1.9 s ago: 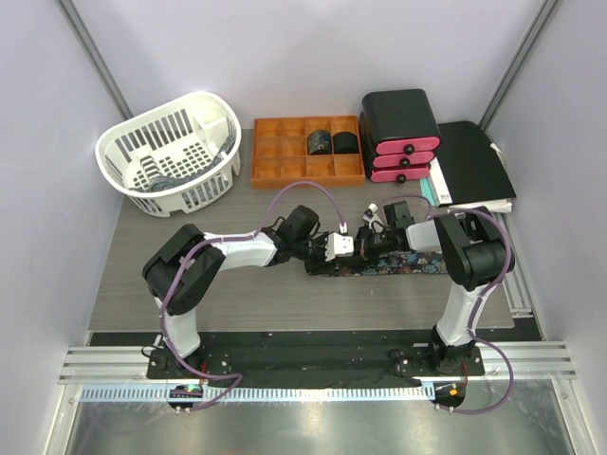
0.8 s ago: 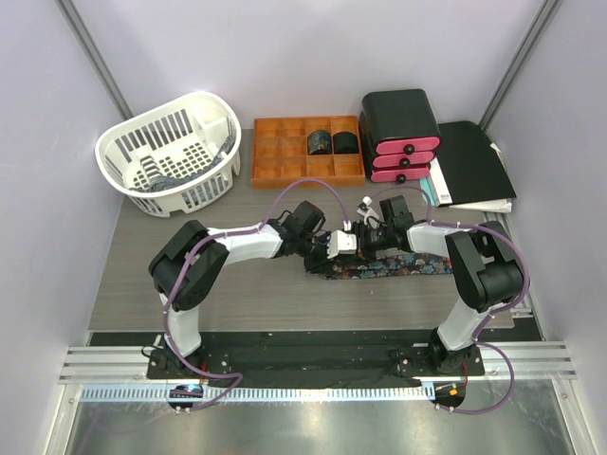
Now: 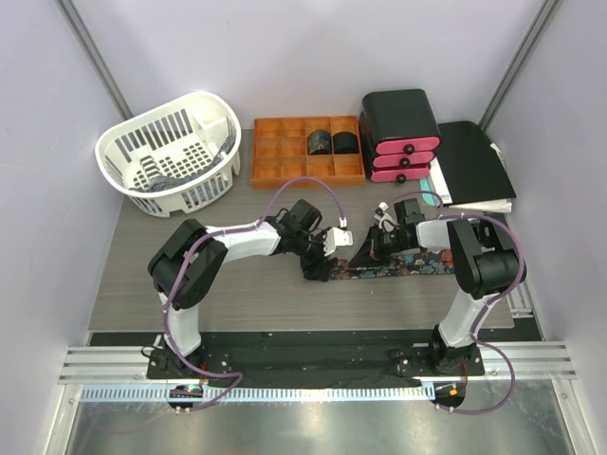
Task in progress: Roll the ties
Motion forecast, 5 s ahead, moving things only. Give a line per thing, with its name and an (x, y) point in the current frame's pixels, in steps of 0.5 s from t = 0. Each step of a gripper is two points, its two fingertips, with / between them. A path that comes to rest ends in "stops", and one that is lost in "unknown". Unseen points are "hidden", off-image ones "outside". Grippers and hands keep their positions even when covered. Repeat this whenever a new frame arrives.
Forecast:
dark floral tie: (388, 265) (383, 269) (382, 270) (382, 273) (384, 275) (391, 272) (393, 261) (390, 251) (389, 249) (392, 258) (391, 262)
robot's left gripper: (327, 262)/(328, 279) (326, 268)/(327, 274) (326, 267)/(326, 275) (309, 256)/(315, 281) (318, 267)/(320, 279) (327, 262)/(328, 266) (326, 257)/(328, 261) (322, 264)/(322, 269) (321, 259)/(321, 264) (319, 255)/(320, 260) (319, 255)/(319, 260)
robot's right gripper: (350, 265)/(350, 265) (338, 255)/(342, 259) (327, 264)/(328, 264) (330, 273)/(330, 274) (330, 273)/(330, 273) (348, 258)/(350, 259) (348, 269)/(349, 270) (347, 266)/(348, 267) (348, 247)/(351, 249) (351, 257)/(354, 259) (335, 244)/(342, 251)

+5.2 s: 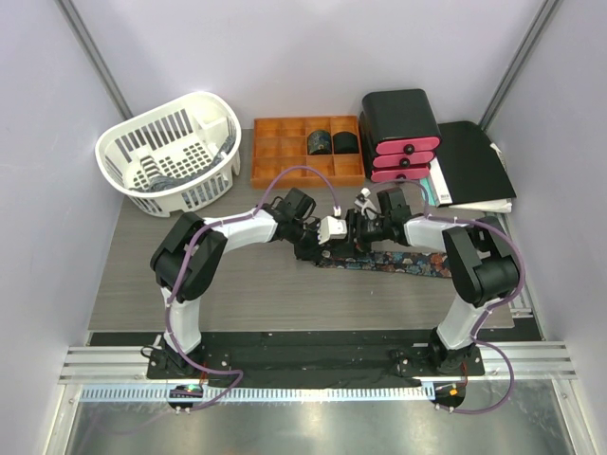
robot's left gripper: (319, 255)/(319, 260) (319, 255)/(319, 260) (319, 255)/(319, 260) (318, 253)/(319, 260) (313, 244)/(319, 264) (328, 246)/(330, 266) (328, 257)/(329, 263) (327, 257)/(328, 263) (326, 253)/(327, 270) (325, 246)/(329, 267) (339, 247)/(340, 265)
robot's right gripper: (327, 248)/(334, 254) (330, 254)/(330, 254) (329, 252)/(336, 257) (330, 253)/(330, 253) (339, 260)/(340, 260) (339, 261)/(339, 261) (341, 255)/(347, 260) (336, 250)/(344, 255) (340, 255)/(340, 255) (350, 259)/(350, 259) (349, 259)/(349, 259)

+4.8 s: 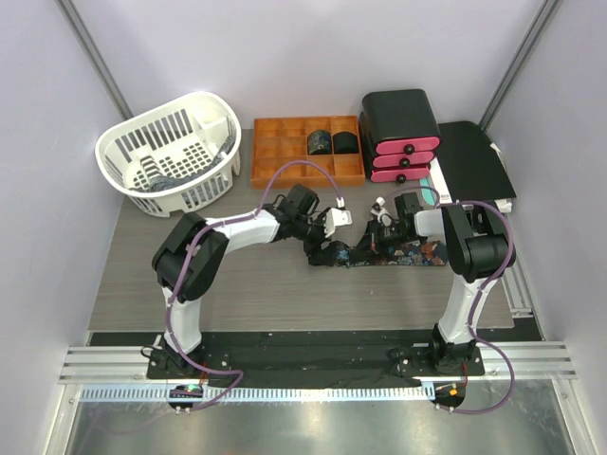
dark floral tie: (388, 254) (387, 254) (385, 255) (384, 260) (383, 259) (383, 259) (382, 255) (381, 254) (379, 258) (372, 265) (370, 262)
robot's left gripper: (331, 243)/(335, 265) (339, 255)/(339, 261) (332, 258)/(333, 265) (327, 257)/(328, 263) (326, 256)/(327, 262) (326, 256)/(327, 263) (327, 251)/(328, 266) (334, 246)/(337, 267) (333, 259)/(334, 266) (320, 266)/(321, 274) (319, 262)/(320, 270)
robot's right gripper: (349, 259)/(350, 260) (349, 259)/(349, 260) (361, 251)/(363, 253) (360, 257)/(361, 259) (346, 251)/(352, 257) (336, 252)/(340, 256) (344, 254)/(345, 254) (349, 258)/(350, 258) (344, 261)/(344, 261) (353, 257)/(356, 260) (344, 254)/(351, 259)

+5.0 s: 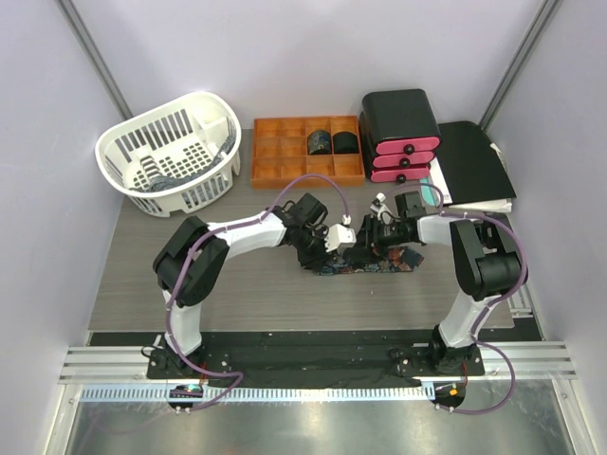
robot's left gripper: (319, 262)/(320, 270) (318, 258)/(320, 265) (318, 258)/(320, 265) (319, 257)/(320, 265) (318, 254)/(322, 267) (323, 249)/(328, 270) (338, 254)/(340, 270) (335, 260)/(335, 267) (335, 260)/(335, 267) (331, 257)/(334, 276) (341, 254)/(344, 275)
robot's right gripper: (344, 254)/(351, 259) (347, 260)/(351, 263) (344, 243)/(349, 248) (329, 252)/(334, 257) (336, 256)/(337, 256) (351, 263)/(351, 263) (349, 263)/(350, 263) (359, 254)/(365, 259) (347, 256)/(352, 260) (354, 262)/(355, 263) (356, 264)/(356, 265)

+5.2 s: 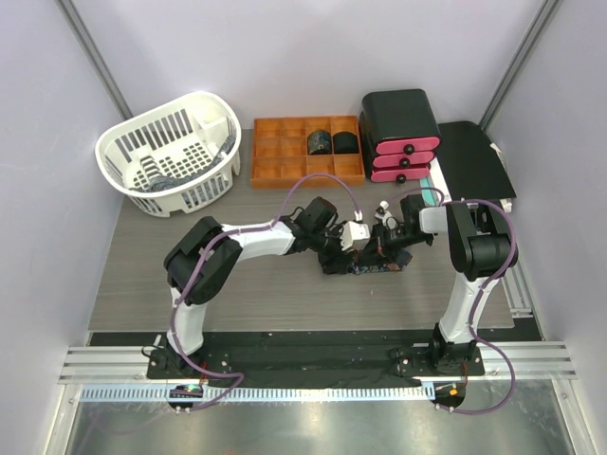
dark floral tie: (373, 261) (371, 261) (371, 264) (370, 264) (370, 263) (368, 262) (368, 263) (367, 262) (363, 261) (359, 261) (351, 261)
robot's left gripper: (345, 254)/(348, 273) (347, 258)/(349, 268) (342, 257)/(345, 267) (341, 256)/(344, 267) (341, 256)/(344, 267) (340, 257)/(343, 267) (341, 253)/(344, 270) (351, 249)/(353, 272) (344, 259)/(345, 273) (341, 260)/(342, 272) (333, 261)/(333, 273)
robot's right gripper: (356, 264)/(356, 265) (357, 261)/(359, 263) (365, 258)/(367, 259) (366, 256)/(368, 258) (358, 247)/(364, 253) (352, 258)/(353, 259) (358, 265)/(358, 266) (359, 266)/(359, 266) (358, 265)/(359, 266) (357, 261)/(361, 264) (352, 264)/(352, 264)

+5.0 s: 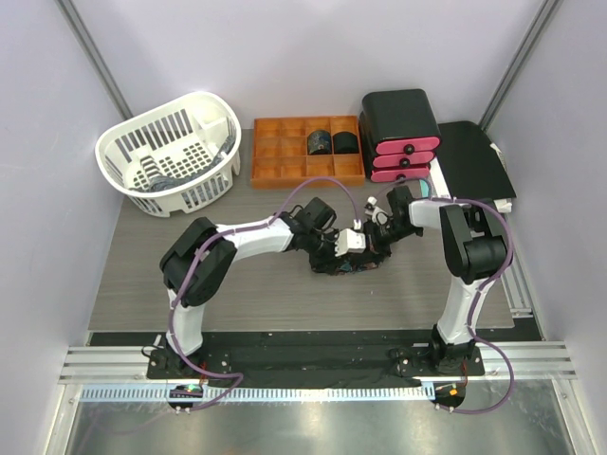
dark floral tie: (352, 261) (346, 260) (349, 260) (352, 259) (363, 255) stops
robot's left gripper: (334, 261)/(334, 273) (330, 261)/(332, 273) (341, 258)/(345, 269) (343, 257)/(345, 268) (350, 253)/(352, 264) (351, 254)/(352, 264) (351, 253)/(352, 265) (351, 252)/(353, 266) (354, 250)/(357, 264) (356, 248)/(360, 263) (350, 245)/(355, 265)
robot's right gripper: (352, 264)/(353, 264) (345, 265)/(345, 265) (344, 265)/(344, 265) (346, 263)/(346, 264) (362, 253)/(365, 255) (358, 245)/(364, 252) (360, 252)/(360, 253) (361, 253)/(361, 254) (363, 254)/(364, 254) (366, 255)/(366, 255) (367, 258)/(367, 258)

